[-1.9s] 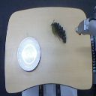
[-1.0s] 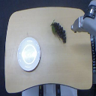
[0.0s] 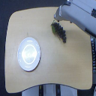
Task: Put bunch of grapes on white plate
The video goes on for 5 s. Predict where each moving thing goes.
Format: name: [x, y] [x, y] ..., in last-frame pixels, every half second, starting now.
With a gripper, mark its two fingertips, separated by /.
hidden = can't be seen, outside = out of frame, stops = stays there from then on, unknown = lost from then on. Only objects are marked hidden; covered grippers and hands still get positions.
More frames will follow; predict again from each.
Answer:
robot gripper: [58, 21]/[71, 23] [55, 22]/[67, 23] [53, 22]/[65, 23] [52, 25]/[64, 26] [51, 29]/[63, 30] [51, 33]/[62, 34] [52, 33]/[63, 34] [53, 32]/[62, 33] [53, 31]/[61, 32] [54, 30]/[60, 31] [55, 30]/[59, 30]

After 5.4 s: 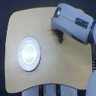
bunch of dark grapes: [58, 31] [55, 28] [51, 28] [40, 40] [31, 51] [25, 55] [25, 55] [27, 55] [27, 56] stops
robot gripper: [56, 29]/[59, 30] [53, 27]/[56, 27] [49, 27]/[52, 28] [39, 40]/[41, 41] [29, 51]/[31, 51] [23, 55]/[25, 55] [23, 54]/[26, 54] [25, 55]/[27, 55] [25, 56]/[28, 56] [25, 56]/[29, 56] [24, 55]/[31, 56]

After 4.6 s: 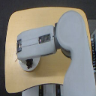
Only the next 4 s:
robot gripper: [25, 55]/[30, 55] [24, 55]/[31, 56] [23, 55]/[32, 56] [22, 55]/[33, 56] [22, 54]/[34, 54] [20, 44]/[33, 45] [19, 34]/[32, 36] [27, 26]/[41, 27] [41, 24]/[55, 26]

